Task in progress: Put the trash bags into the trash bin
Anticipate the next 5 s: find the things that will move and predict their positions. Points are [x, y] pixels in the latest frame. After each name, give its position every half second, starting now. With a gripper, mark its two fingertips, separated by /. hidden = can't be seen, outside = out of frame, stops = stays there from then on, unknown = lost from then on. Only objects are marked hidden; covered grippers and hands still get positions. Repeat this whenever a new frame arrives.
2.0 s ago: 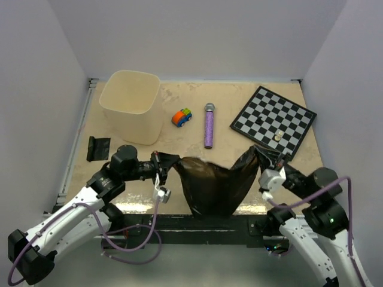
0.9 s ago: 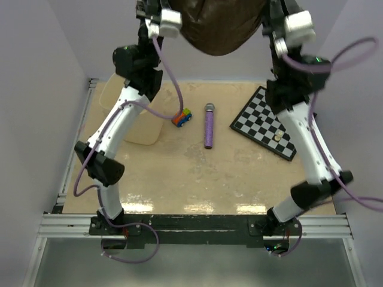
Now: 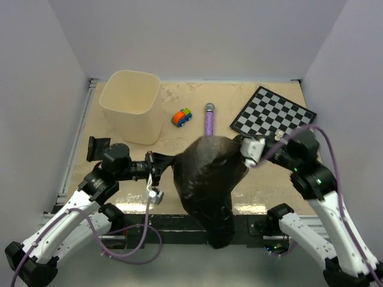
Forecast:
black trash bag: [209, 179] [207, 96] [227, 22] [215, 138] [211, 176] [223, 149] [235, 122] [245, 101] [244, 94] [236, 93] [236, 90]
robot's left gripper: [175, 158]/[175, 158] [172, 54]/[172, 54] outside [178, 157]/[178, 157] [177, 147]/[177, 147] [171, 96]/[171, 96] [171, 89]/[180, 117] [155, 85]/[171, 101] [154, 95]/[164, 103] [154, 104]/[154, 104] [150, 103]/[158, 111]
robot's right gripper: [240, 134]/[240, 134] [243, 58]/[243, 58] outside [247, 168]/[247, 168] [241, 133]/[241, 133] [249, 98]/[249, 98] [258, 63]/[258, 63] [266, 44]/[266, 44] [272, 42]/[272, 42] [267, 42]/[267, 42] [262, 37]/[262, 37]

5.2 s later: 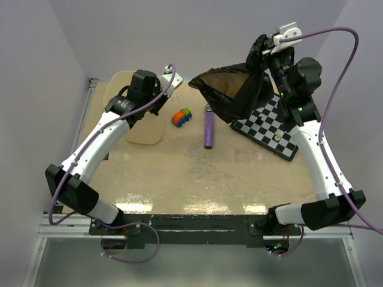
black trash bag: [236, 88] [238, 84] [237, 85] [235, 87] [230, 90] [224, 91] [214, 88] [204, 84] [166, 91] [154, 102] [161, 110]
beige trash bin: [135, 108] [138, 109] [139, 110] [139, 110] [142, 110] [149, 115] [160, 128] [171, 141] stops
colourful toy car: [182, 117] [182, 117] [182, 117] [182, 117] [182, 117] [183, 117] hidden hidden [205, 97] stops
robot's left gripper: [159, 101]/[161, 103] [149, 113]/[151, 115] [161, 125]/[161, 125] [156, 146]/[157, 149] [155, 106]/[164, 120] [166, 128]/[166, 128] [172, 152]/[172, 153] [162, 115]/[167, 137] [123, 103]/[137, 124] [109, 90]/[127, 109] [118, 114]/[132, 135]
robot's right gripper: [262, 36]/[262, 36] [268, 35]/[268, 35] [266, 36]/[266, 36] [260, 35]/[260, 35] [261, 34]/[261, 34] [262, 30]/[262, 30] [251, 21]/[251, 21] [213, 10]/[213, 10] [161, 10]/[161, 10] [152, 17]/[152, 17] [172, 63]/[172, 63]

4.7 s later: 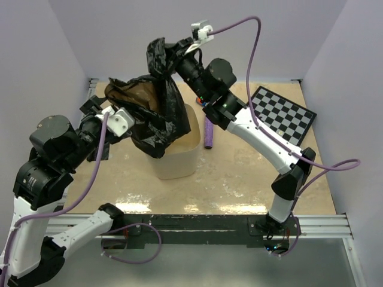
black trash bag: [153, 108] [168, 112] [183, 103] [187, 103] [187, 105] [186, 105] [185, 106] [184, 110] [184, 113] [177, 117] [168, 119]
robot's left gripper: [110, 97]/[127, 115] [108, 112]/[123, 134] [155, 108]/[162, 119] [177, 104]/[177, 105] [180, 125]/[182, 127] [185, 124]/[187, 125] [176, 113]/[176, 113] [161, 113]/[167, 120] [165, 113]/[165, 113] [143, 127]/[143, 127] [132, 135]/[134, 138]
robot's right gripper: [151, 43]/[151, 43] [186, 62]/[186, 62] [211, 51]/[211, 51] [211, 58]/[211, 58] [211, 58]/[211, 58] [210, 58]/[210, 58] [211, 57]/[211, 57] [200, 63]/[200, 63] [196, 70]/[196, 70] [189, 81]/[189, 81] [179, 85]/[179, 85]

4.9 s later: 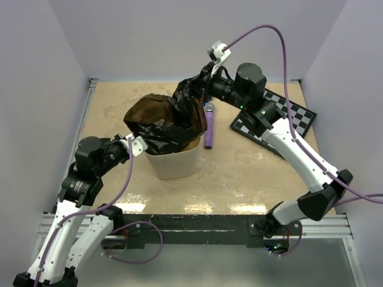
black trash bag: [169, 120] [167, 119] [166, 118] [167, 118] [169, 116] [170, 119] [173, 122] [175, 127] [178, 132] [179, 135] [178, 136]
robot's left gripper: [136, 137]/[136, 137] [127, 125]/[133, 137] [165, 124]/[164, 138] [167, 141]/[167, 141] [175, 142]/[175, 142] [178, 143]/[178, 143] [169, 168]/[169, 168] [175, 171]/[175, 171] [165, 171]/[165, 171] [157, 158]/[159, 173] [173, 118]/[176, 137]
robot's right gripper: [182, 83]/[182, 83] [177, 83]/[177, 83] [177, 82]/[177, 82] [181, 79]/[181, 79] [196, 77]/[196, 77] [200, 75]/[200, 75] [193, 88]/[193, 88] [206, 108]/[206, 108] [209, 121]/[209, 121] [204, 121]/[204, 121] [204, 120]/[204, 120]

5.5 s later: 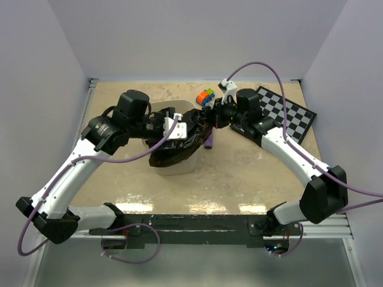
black trash bag: [177, 137] [177, 136] [177, 136] [175, 131] [174, 127] [177, 130] [175, 130] [174, 130] [174, 130] [172, 127] [172, 127]
robot's left gripper: [177, 123]/[177, 142] [173, 130]/[173, 134] [144, 133]/[144, 133] [131, 128]/[132, 129] [127, 124]/[135, 134] [133, 126]/[145, 141] [151, 108]/[161, 123] [158, 107]/[163, 114] [163, 114]/[165, 117] [154, 102]/[154, 102] [145, 102]/[147, 104]
robot's right gripper: [205, 119]/[205, 119] [205, 119]/[205, 119] [201, 108]/[201, 108] [197, 101]/[197, 101] [198, 111]/[198, 111] [198, 116]/[202, 112] [202, 100]/[207, 92] [201, 112]/[205, 104] [200, 111]/[204, 103] [199, 111]/[204, 103] [200, 118]/[203, 113]

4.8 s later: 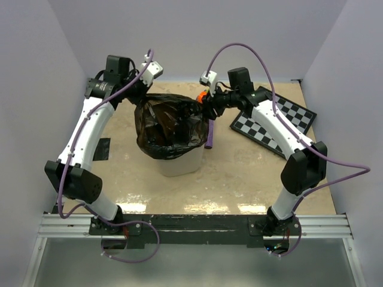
black trash bag: [171, 126] [174, 131] [177, 135] [176, 135] [176, 133] [176, 129] [178, 136] [179, 136] [179, 136] [178, 135] [178, 133]
robot's left gripper: [146, 96]/[146, 96] [148, 126]/[152, 129] [123, 123]/[134, 129] [139, 150]/[143, 164] [158, 160]/[158, 164] [153, 157]/[153, 157] [151, 163]/[150, 177] [132, 154]/[141, 169] [104, 141]/[123, 150] [105, 142]/[123, 151] [109, 143]/[126, 153]
robot's right gripper: [199, 115]/[203, 108] [201, 127]/[201, 127] [219, 132]/[222, 126] [215, 155]/[216, 139] [205, 144]/[205, 144] [211, 153]/[211, 153] [215, 163]/[215, 155] [193, 111]/[195, 102] [179, 154]/[177, 148] [172, 153]/[170, 147] [171, 145]/[171, 140]

